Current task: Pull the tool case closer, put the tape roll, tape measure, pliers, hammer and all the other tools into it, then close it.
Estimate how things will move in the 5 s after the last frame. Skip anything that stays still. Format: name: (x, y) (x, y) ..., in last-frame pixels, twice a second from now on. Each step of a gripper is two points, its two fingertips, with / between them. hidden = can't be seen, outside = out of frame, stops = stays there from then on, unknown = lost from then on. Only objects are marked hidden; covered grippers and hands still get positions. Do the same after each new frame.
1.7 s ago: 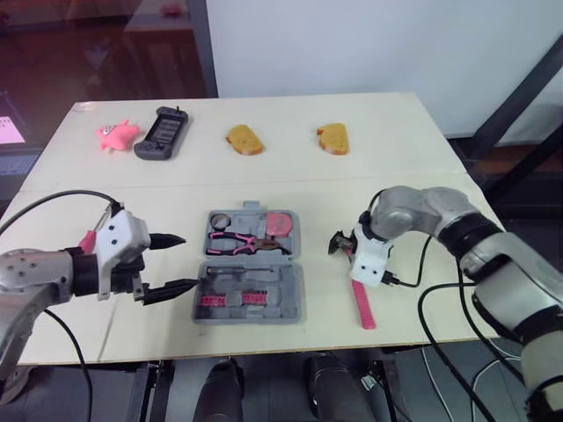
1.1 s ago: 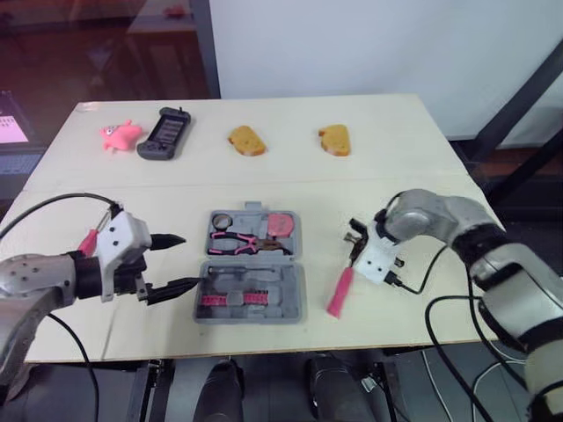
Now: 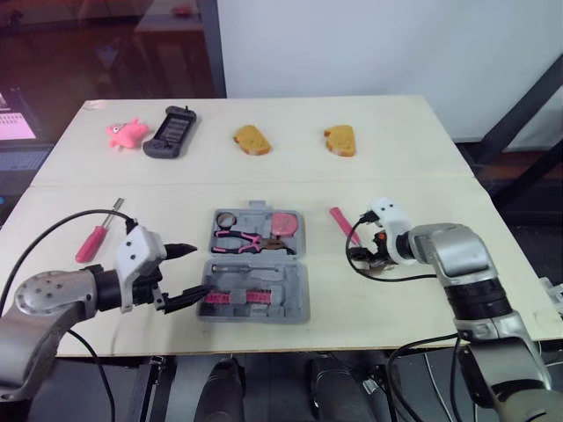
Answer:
hammer with pink handle: (352, 239) (349, 238) (347, 236) (315, 248) (275, 264) (244, 276) (245, 278) (242, 281) (240, 284) stops
left gripper: (198, 249)/(215, 287) (189, 239)/(208, 275) (180, 230)/(202, 264) (161, 239)/(184, 274) (141, 252)/(163, 288) (124, 263)/(146, 300) (122, 265)/(145, 302) (122, 266)/(145, 302) (121, 265)/(144, 301) (121, 261)/(144, 298) (123, 258)/(146, 295)
right gripper: (363, 251)/(355, 258) (361, 248)/(354, 255) (359, 244)/(353, 252) (330, 252)/(325, 260) (293, 263)/(291, 272) (264, 272)/(263, 281) (265, 273)/(264, 282) (262, 275)/(261, 284) (257, 276)/(255, 287) (257, 274)/(250, 288) (256, 272)/(250, 284)

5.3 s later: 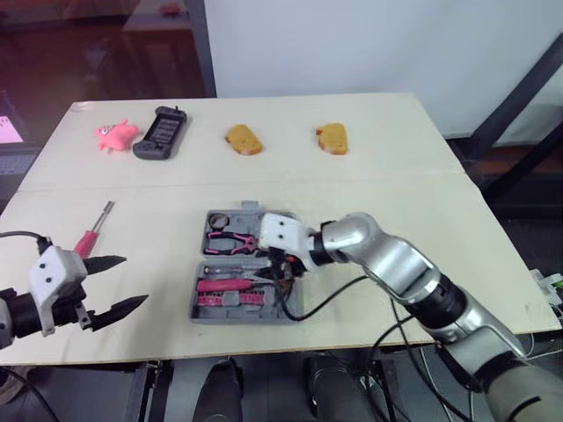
screwdriver with pink handle: (91, 236) (91, 236) (91, 236) (91, 236) (91, 236) (91, 236) (91, 236) (91, 236) (96, 234) (116, 232) (123, 228)
left gripper: (127, 258)/(149, 295) (135, 258)/(156, 294) (132, 262)/(153, 299) (127, 260)/(149, 296) (86, 270)/(115, 296) (8, 288)/(52, 296) (4, 272)/(49, 270) (30, 228)/(75, 222) (73, 229)/(113, 227) (111, 230)/(124, 229) (121, 224)/(132, 223)
right gripper: (255, 271)/(255, 275) (238, 274)/(239, 280) (238, 279)/(239, 284) (242, 264)/(243, 269) (295, 245)/(289, 257) (390, 221)/(370, 246) (338, 193)/(325, 225) (294, 198)/(291, 243) (301, 201)/(295, 246) (317, 194)/(306, 238) (315, 195)/(304, 239)

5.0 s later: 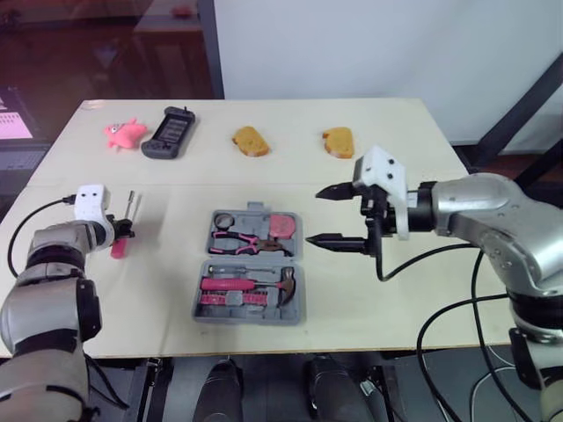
screwdriver with pink handle: (123, 228) (142, 271) (144, 275) (144, 275) (157, 251) (211, 249) (258, 288) (252, 298) (246, 308) stops
left gripper: (121, 224)/(132, 223) (141, 265)/(151, 265) (142, 269)/(160, 267) (143, 269)/(163, 267) (162, 243)/(169, 245) (219, 241)/(222, 249) (259, 281)/(260, 293) (253, 291)/(253, 303) (247, 301)/(245, 313) stops
right gripper: (315, 195)/(304, 239) (302, 204)/(296, 248) (301, 203)/(296, 247) (301, 203)/(297, 247) (314, 202)/(310, 245) (340, 209)/(334, 253) (356, 218)/(349, 263) (353, 215)/(346, 260) (351, 212)/(343, 256) (347, 215)/(339, 259) (346, 215)/(338, 259)

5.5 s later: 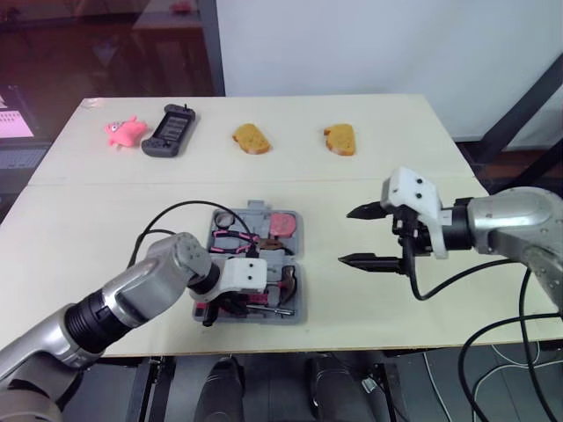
left gripper: (247, 303)/(247, 314) (252, 304)/(252, 314) (255, 304)/(253, 315) (254, 304)/(252, 313) (251, 302)/(249, 310) (249, 302)/(248, 307) (254, 307)/(253, 313) (220, 252)/(221, 256) (179, 241)/(188, 252) (138, 245)/(157, 264) (152, 251)/(167, 267)
right gripper: (346, 215)/(337, 259) (346, 218)/(337, 262) (348, 218)/(339, 261) (348, 219)/(340, 262) (346, 220)/(338, 263) (344, 222)/(337, 264) (347, 222)/(338, 264) (364, 217)/(347, 256) (388, 227)/(369, 263) (413, 242)/(394, 275) (383, 249)/(369, 272)

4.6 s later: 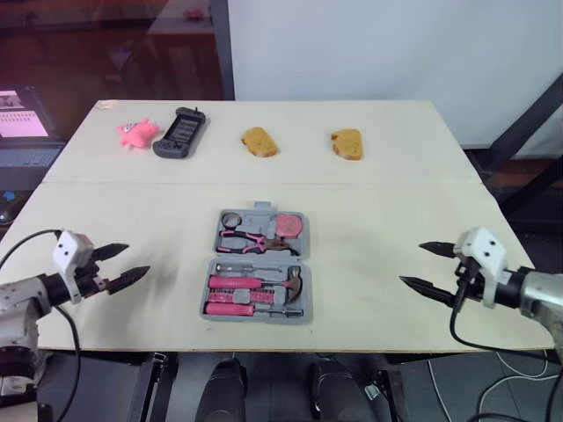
hammer with pink handle: (255, 283) (254, 284) (252, 284) (254, 286) (258, 290) (257, 299) (255, 307) stops
screwdriver with pink handle: (252, 310) (250, 311) (248, 312) (250, 314) (256, 319) (255, 330) (253, 339) stops
grey tool case: (258, 266) (256, 266) (254, 266) (255, 268) (260, 271) (259, 280) (257, 289) stops
left gripper: (129, 245)/(150, 266) (158, 252)/(171, 267) (187, 259)/(191, 268) (208, 263)/(206, 268) (216, 265)/(214, 269) (217, 272)/(214, 276) (214, 281)/(211, 284) (220, 291)/(217, 295) (232, 305)/(230, 310) (243, 316)/(240, 322) (245, 314)/(244, 321)
right gripper: (418, 245)/(398, 277) (374, 250)/(362, 271) (330, 255)/(325, 265) (303, 259)/(303, 263) (301, 262)/(302, 265) (298, 270)/(300, 274) (296, 277)/(299, 280) (300, 266)/(298, 273) (308, 247)/(299, 258) (307, 233)/(296, 246) (278, 235)/(284, 242)

